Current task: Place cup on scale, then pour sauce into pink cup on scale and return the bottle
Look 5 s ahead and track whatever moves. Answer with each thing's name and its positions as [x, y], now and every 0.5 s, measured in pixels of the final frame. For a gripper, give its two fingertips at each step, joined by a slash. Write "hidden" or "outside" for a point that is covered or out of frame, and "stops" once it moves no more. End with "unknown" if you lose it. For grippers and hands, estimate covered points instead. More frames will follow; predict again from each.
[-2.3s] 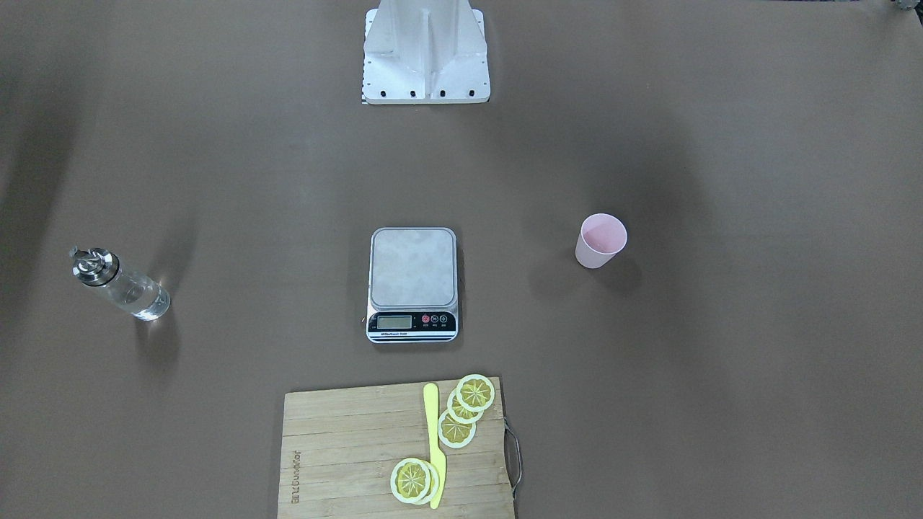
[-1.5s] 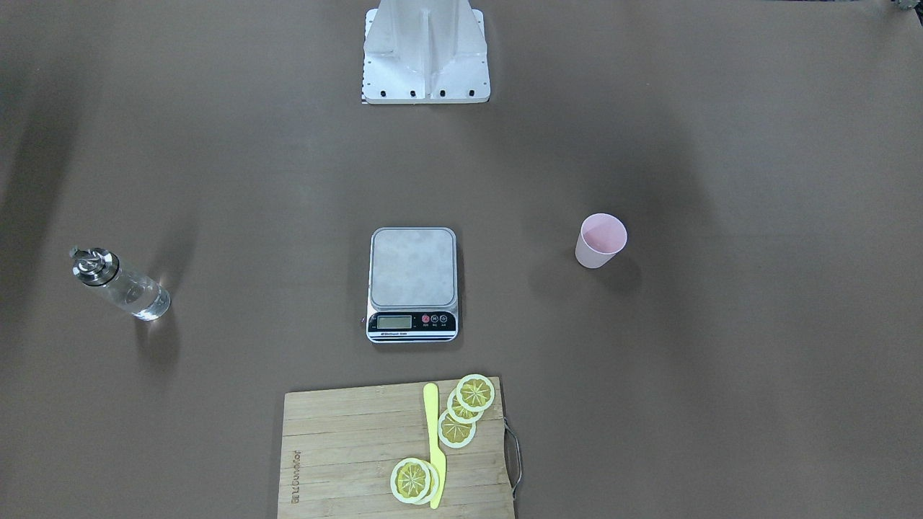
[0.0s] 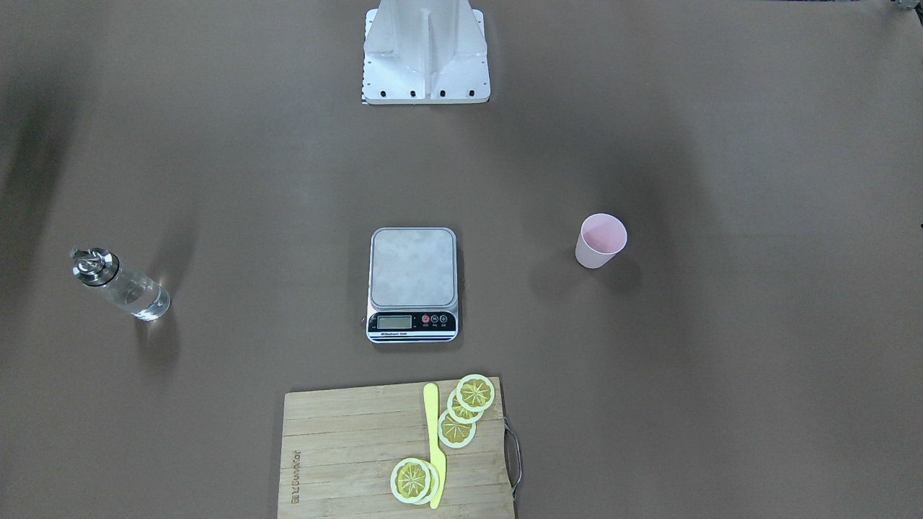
pink plastic cup: [600, 241] [600, 241] [600, 241] [600, 241] [600, 241] [600, 241] [599, 240] [587, 242] [534, 253] [481, 264] [443, 267]
robot's left gripper: outside [870, 248]/[817, 232] [762, 244]/[715, 237] [697, 242]/[652, 237] [652, 240]/[610, 233] [633, 238]/[606, 234] [620, 237]/[619, 237] [603, 250]/[601, 250] [552, 253]/[551, 253] [511, 252]/[510, 252] [457, 267]/[455, 267]

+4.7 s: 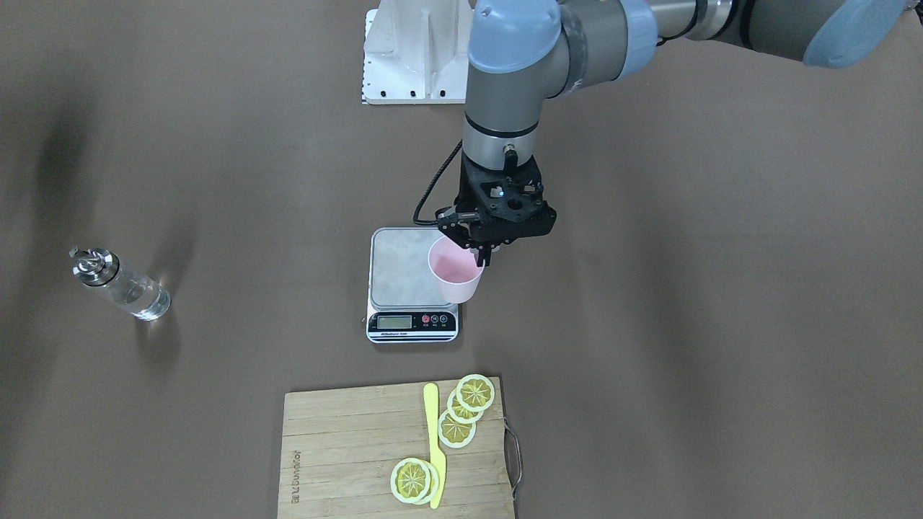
pink plastic cup: [456, 270] [430, 264] [413, 259] stops
robot's left gripper: [484, 262]/[483, 262] [444, 263]/[442, 263] [438, 251]/[436, 251] [435, 245]/[433, 245] [434, 245]/[433, 246] [434, 247]/[432, 247] [438, 248]/[428, 248] [463, 242]/[415, 239] [541, 244]/[480, 236] [704, 271]/[636, 253] [872, 278]/[797, 254]
robot's right gripper: outside outside outside outside outside outside outside outside outside outside [23, 220]/outside

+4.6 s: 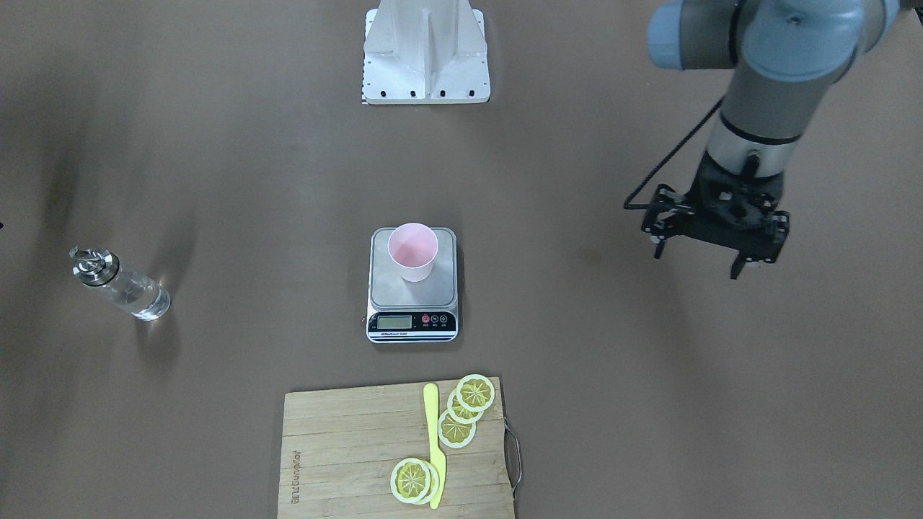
robot's left gripper: [744, 277]/[675, 257] [902, 275]/[825, 250] outside/[892, 243] stops
robot's right gripper: outside [29, 219]/outside [69, 211]/[14, 225] [108, 224]/[51, 233] [133, 251]/[75, 259] [154, 267]/[97, 276] [159, 276]/[102, 284] [162, 285]/[105, 293] [167, 290]/[111, 299] [166, 292]/[112, 300] [160, 297]/[121, 303]

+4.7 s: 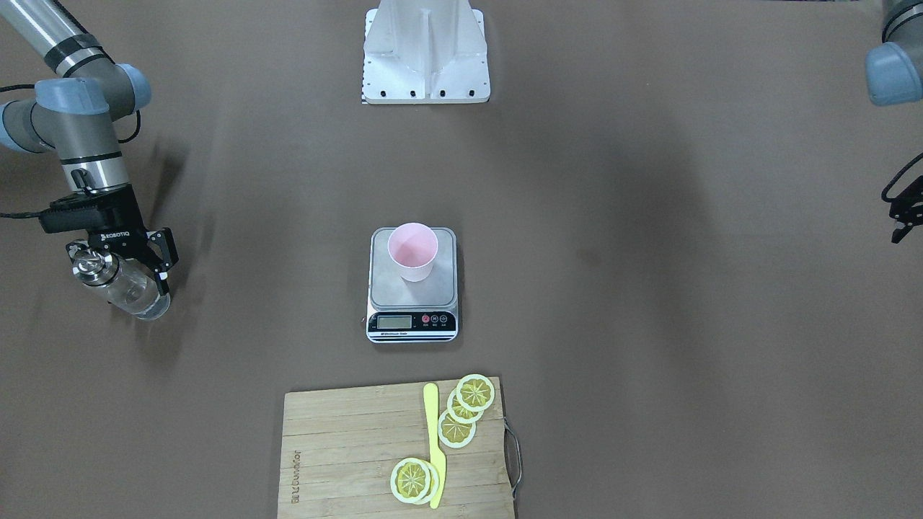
clear glass bottle with metal spout: [121, 284] [120, 283] [119, 282] [118, 281] [124, 275] [145, 269] [174, 264] [201, 257] [225, 248] [239, 242] [251, 238]
robot's left gripper: outside/[898, 241] outside/[898, 241] outside/[898, 242] outside/[904, 242] outside outside outside stops
robot's right gripper: [164, 294]/[115, 301] [161, 297]/[122, 303] [157, 298]/[118, 303] [156, 297]/[116, 303] [161, 292]/[121, 298] [165, 285]/[121, 288] [194, 286]/[149, 286] [225, 277]/[179, 274] [252, 270]/[208, 265] [243, 268]/[199, 260] [250, 258]/[210, 246]

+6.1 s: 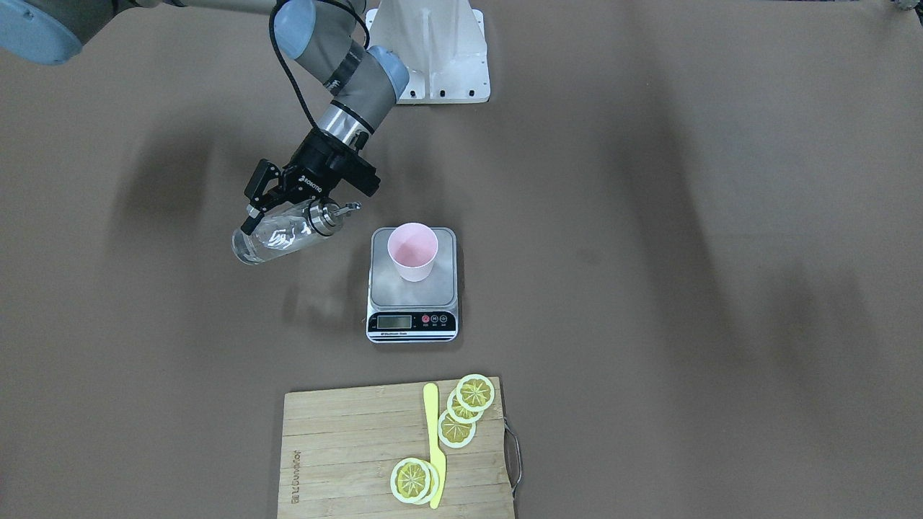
clear glass bottle with metal spout: [290, 232] [295, 234] [300, 235] [305, 236] [304, 236] [302, 235] [309, 235] [307, 229] [304, 221] [301, 212] [301, 207]
robot's right gripper: [278, 251]/[245, 234] [283, 252]/[254, 233] [280, 253]/[252, 232] [281, 254]/[255, 231] [282, 251]/[258, 226] [276, 250]/[254, 225] [280, 248]/[261, 223] [277, 243]/[261, 216] [269, 233]/[255, 203] [266, 225]/[254, 195] [267, 217]/[257, 186]

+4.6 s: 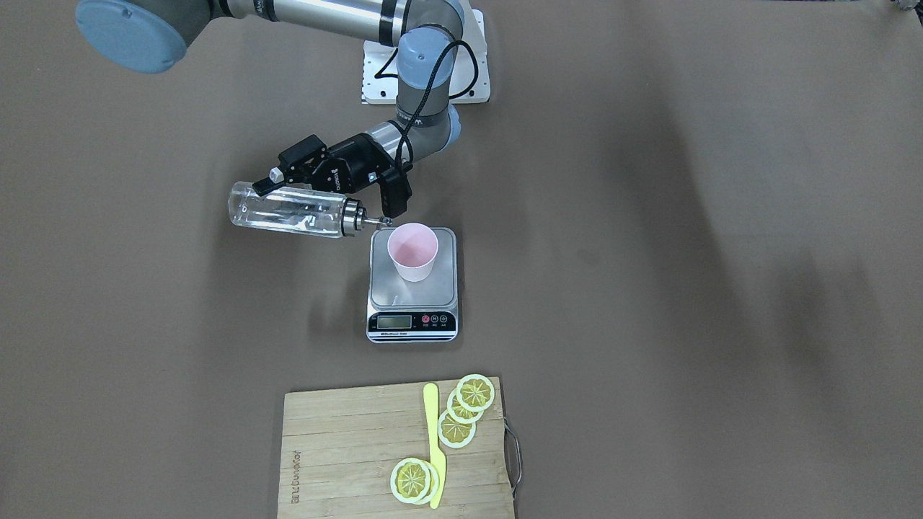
clear glass bottle with metal spout: [300, 211] [301, 207] [301, 203] [304, 202] [306, 203] [307, 203] [293, 203] [268, 205] [254, 214] [246, 226] [239, 235]
robot's right gripper: [266, 223]/[254, 193] [266, 216]/[258, 185] [263, 212]/[256, 181] [264, 212]/[257, 179] [269, 212]/[260, 179] [274, 219]/[261, 185] [265, 223]/[244, 190] [243, 225]/[211, 196] [244, 243]/[201, 222] [259, 256]/[211, 249] [264, 253]/[218, 256]

